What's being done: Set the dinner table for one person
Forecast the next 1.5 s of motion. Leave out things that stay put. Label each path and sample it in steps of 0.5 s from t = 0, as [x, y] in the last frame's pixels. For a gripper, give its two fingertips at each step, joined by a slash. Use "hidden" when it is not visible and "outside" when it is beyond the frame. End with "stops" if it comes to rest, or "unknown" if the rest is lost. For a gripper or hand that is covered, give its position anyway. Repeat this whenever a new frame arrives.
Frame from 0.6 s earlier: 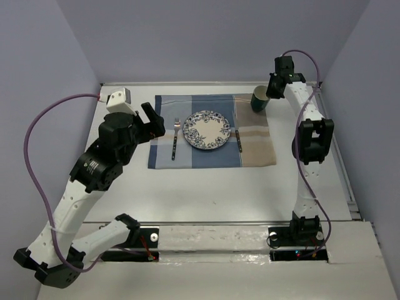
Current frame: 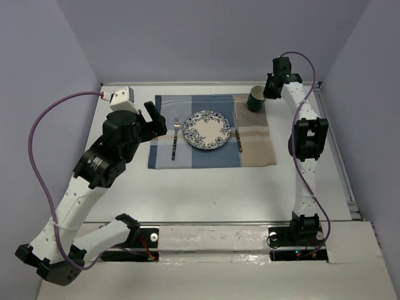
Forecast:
robot's left gripper: [140, 124]/[164, 118] [141, 119]/[165, 114] [140, 96]/[165, 92] [129, 87]/[155, 83]
robot's right gripper: [265, 97]/[266, 97] [257, 83]/[270, 88] [268, 60]/[283, 66] [282, 66]/[300, 70]

